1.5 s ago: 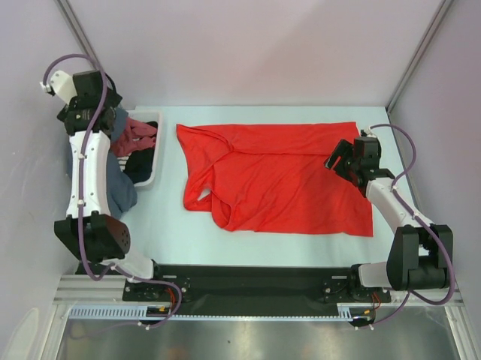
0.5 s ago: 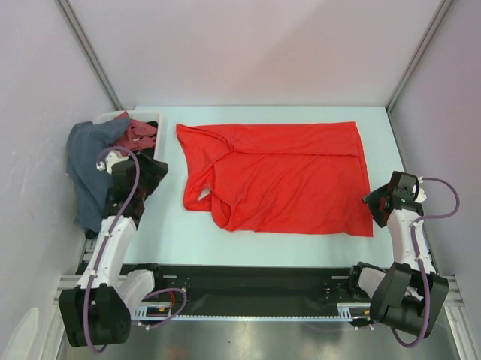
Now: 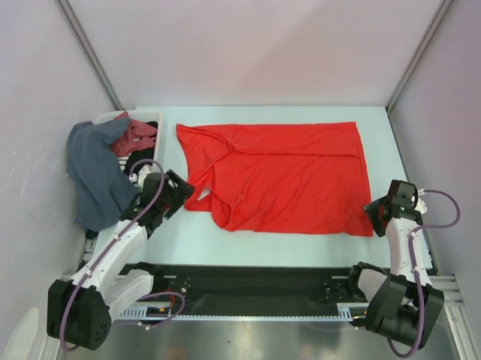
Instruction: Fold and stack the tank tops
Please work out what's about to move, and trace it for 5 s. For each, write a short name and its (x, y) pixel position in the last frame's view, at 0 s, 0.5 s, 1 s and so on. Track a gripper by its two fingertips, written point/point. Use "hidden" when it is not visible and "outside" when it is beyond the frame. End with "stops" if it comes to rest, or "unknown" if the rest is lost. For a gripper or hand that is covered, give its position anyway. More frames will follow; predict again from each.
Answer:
robot's left gripper: (178, 204)/(193, 188) (184, 218)/(201, 203) (187, 206)/(190, 203) (165, 200)/(165, 200) (153, 202)/(169, 187) (160, 202)/(177, 189) (215, 200)/(230, 196) (233, 204)/(242, 204) (228, 214)/(238, 214) (225, 220)/(225, 220) (220, 228)/(221, 228)
robot's right gripper: (367, 213)/(374, 226) (365, 230)/(365, 231) (370, 229)/(370, 229) (376, 226)/(376, 226) (376, 226)/(377, 226) (375, 224)/(376, 228) (374, 226)/(375, 228) (373, 225)/(374, 228) (372, 225)/(373, 228) (373, 225)/(374, 227) (369, 223)/(373, 233)

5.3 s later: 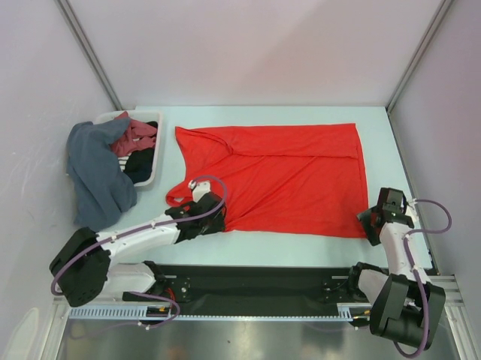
red tank top: (273, 178) (273, 178) (273, 179) (274, 179) (274, 179) (274, 179) (274, 179) (274, 179) (274, 172) (273, 167) (271, 163)
robot's left gripper: (210, 226)/(223, 223) (205, 216)/(219, 214) (216, 218)/(226, 218) (225, 221)/(225, 221) (220, 225)/(220, 225) (220, 226)/(222, 225) (218, 228)/(227, 228) (223, 229)/(223, 229) (225, 199)/(225, 199) (220, 180)/(220, 180) (217, 162)/(217, 162)
robot's right gripper: (361, 222)/(369, 237) (365, 234)/(365, 234) (369, 233)/(369, 233) (370, 234)/(370, 234) (373, 230)/(373, 230) (375, 227)/(375, 227) (375, 225)/(375, 225) (376, 224)/(376, 224) (379, 208)/(379, 208) (373, 186)/(373, 186) (366, 168)/(366, 168)

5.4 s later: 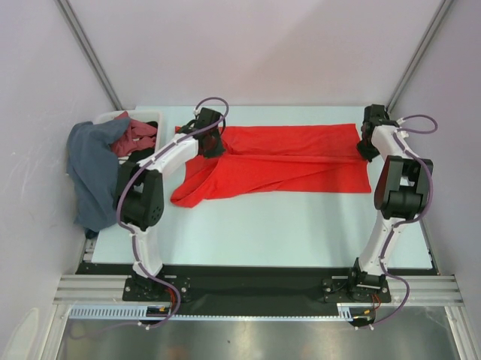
robot's left gripper: (219, 155)/(219, 155) (218, 148)/(218, 148) (216, 148)/(217, 148) (198, 156)/(213, 151) (194, 191)/(207, 186) (179, 201)/(194, 194) (174, 205)/(183, 200) (169, 192)/(169, 192) (168, 170)/(168, 170) (172, 191)/(183, 184) (175, 197)/(179, 194)
robot's right gripper: (366, 160)/(366, 160) (362, 154)/(362, 154) (357, 146)/(360, 149) (358, 154)/(369, 167) (362, 174)/(370, 189) (366, 183)/(366, 183) (367, 183)/(367, 183) (369, 186)/(369, 186) stops

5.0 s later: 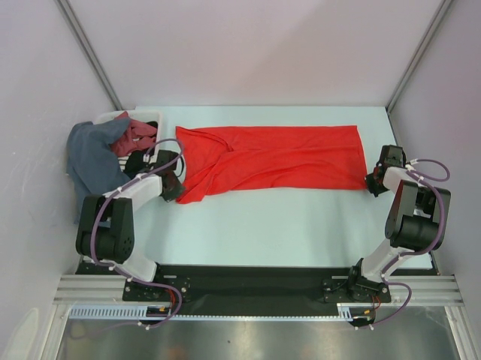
red tank top: (269, 159) (270, 159) (273, 161) (277, 166) (279, 167) (281, 167) (283, 167) (291, 168) (295, 167) (291, 166) (284, 165)
robot's left gripper: (177, 196)/(177, 196) (169, 180)/(169, 180) (167, 168)/(167, 168) (166, 165)/(166, 165) (166, 162)/(178, 155) (195, 185)/(209, 178) (198, 195)/(207, 190) (206, 152)/(212, 147) (212, 145)/(218, 141) (211, 145)/(217, 140) (204, 144)/(211, 138)
robot's right gripper: (370, 188)/(370, 188) (370, 190)/(370, 190) (374, 195)/(374, 195) (384, 210)/(384, 211) (387, 199)/(392, 215) (358, 168)/(372, 183) (338, 175)/(357, 188) (339, 180)/(358, 194) (343, 203)/(360, 218) (358, 211)/(358, 211) (319, 219)/(319, 219)

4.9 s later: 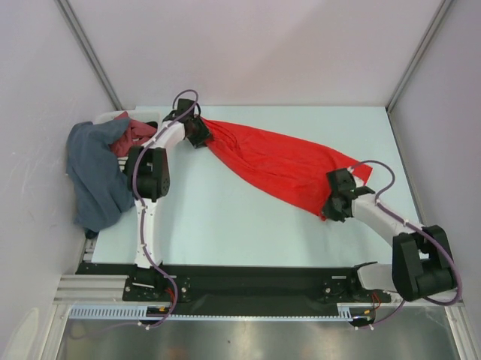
red tank top: (287, 164) (266, 194) (262, 201) (262, 201) (262, 201) (262, 200) (263, 200) (265, 197) stops
robot's left gripper: (206, 145)/(213, 140) (204, 139)/(210, 134) (197, 154)/(215, 143) (201, 168)/(219, 159) (212, 175)/(228, 167) (219, 162)/(224, 159) (231, 146)/(231, 146) (241, 144)/(243, 143) (211, 148)/(231, 141) (202, 204)/(225, 201) (206, 247)/(228, 246)
robot's right gripper: (327, 216)/(327, 216) (251, 267)/(252, 266) (247, 210)/(269, 208) (281, 155)/(298, 158) (273, 148)/(286, 150) (266, 148)/(268, 148) (285, 149)/(285, 149) (293, 142)/(293, 142) (287, 141)/(300, 146) (301, 197)/(315, 200) (303, 235)/(317, 239)

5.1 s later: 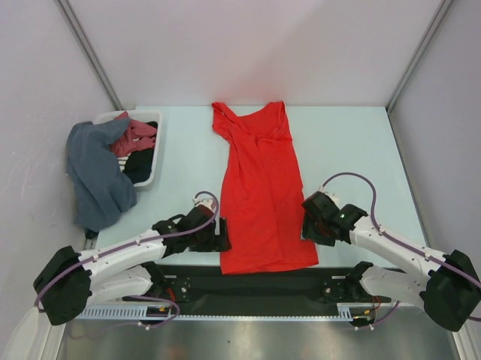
red tank top: (265, 194) (265, 194) (265, 194) (265, 194) (265, 194) (264, 194) (264, 193) (264, 193) (262, 179) (261, 166) (260, 158)
robot's left gripper: (208, 247)/(230, 247) (225, 257)/(243, 257) (213, 270)/(228, 269) (215, 270)/(222, 270) (223, 265)/(223, 265) (211, 267)/(227, 266) (219, 268)/(228, 268) (227, 261)/(227, 261) (227, 230)/(227, 230) (221, 196)/(221, 196) (222, 169)/(222, 169)
robot's right gripper: (303, 238)/(318, 241) (308, 254)/(320, 257) (313, 261)/(319, 262) (315, 262)/(315, 262) (314, 261)/(314, 261) (314, 261)/(314, 261) (314, 261)/(314, 261) (311, 254)/(311, 254) (309, 224)/(309, 224) (299, 176)/(299, 176) (297, 150)/(297, 150)

